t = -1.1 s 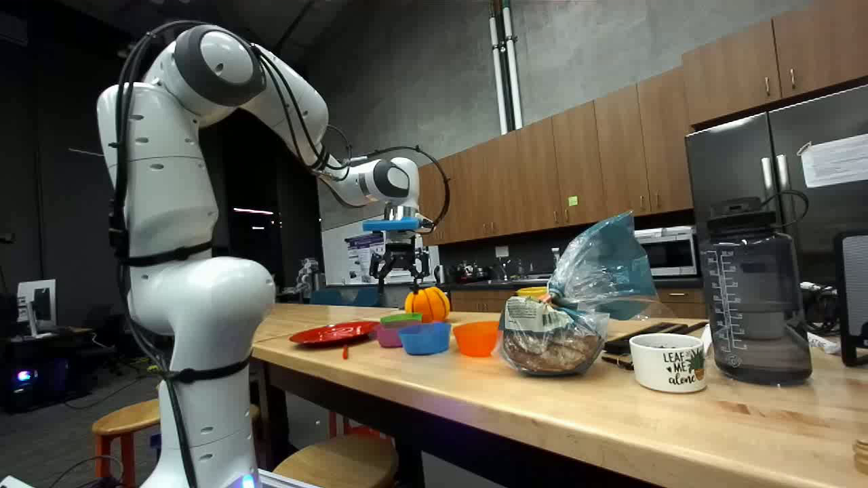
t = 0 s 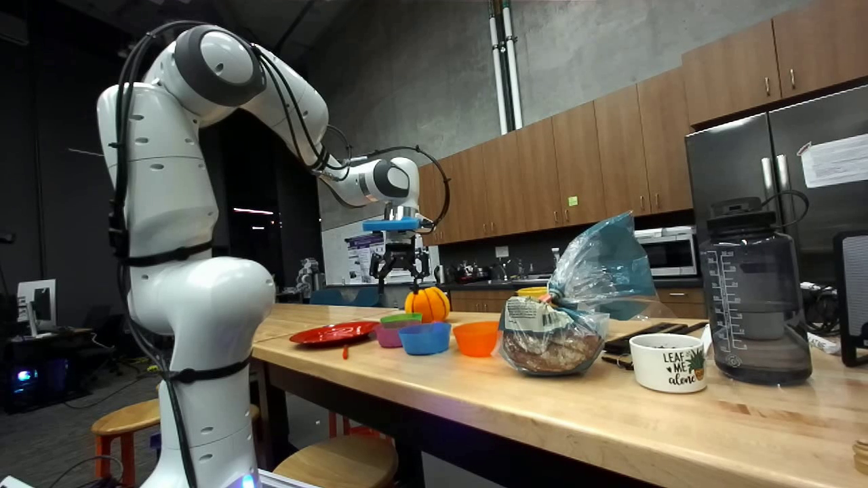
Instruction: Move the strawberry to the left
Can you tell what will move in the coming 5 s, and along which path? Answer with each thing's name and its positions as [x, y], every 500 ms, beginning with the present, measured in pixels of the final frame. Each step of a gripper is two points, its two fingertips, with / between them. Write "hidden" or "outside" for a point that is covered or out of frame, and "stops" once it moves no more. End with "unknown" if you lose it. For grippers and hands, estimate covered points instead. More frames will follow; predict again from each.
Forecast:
red strawberry: hidden hidden hidden hidden hidden hidden [431, 310] [417, 293] [403, 289] [395, 291] [391, 295]
gripper: [415, 296]/[383, 295] [428, 293]/[398, 294] [442, 304]/[415, 304] [448, 320]/[425, 317] [445, 328]/[431, 326] [443, 328]/[433, 326] [445, 313]/[434, 312] [422, 289]/[411, 289] [407, 284]/[393, 284] [402, 289]/[387, 290] [402, 292]/[388, 293]

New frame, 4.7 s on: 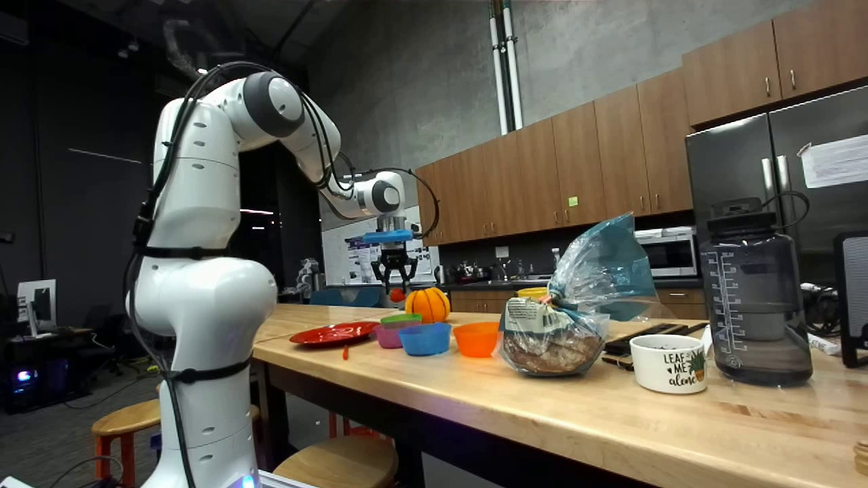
red strawberry: [396, 296] [387, 294] [388, 313] stops
gripper: [404, 293]/[389, 294] [395, 291]/[381, 291] [394, 311]/[380, 312] [399, 315]/[385, 317] [405, 310]/[383, 312] [404, 294]/[379, 296] [406, 280]/[381, 282] [410, 275]/[383, 277] [410, 278]/[383, 280] stops

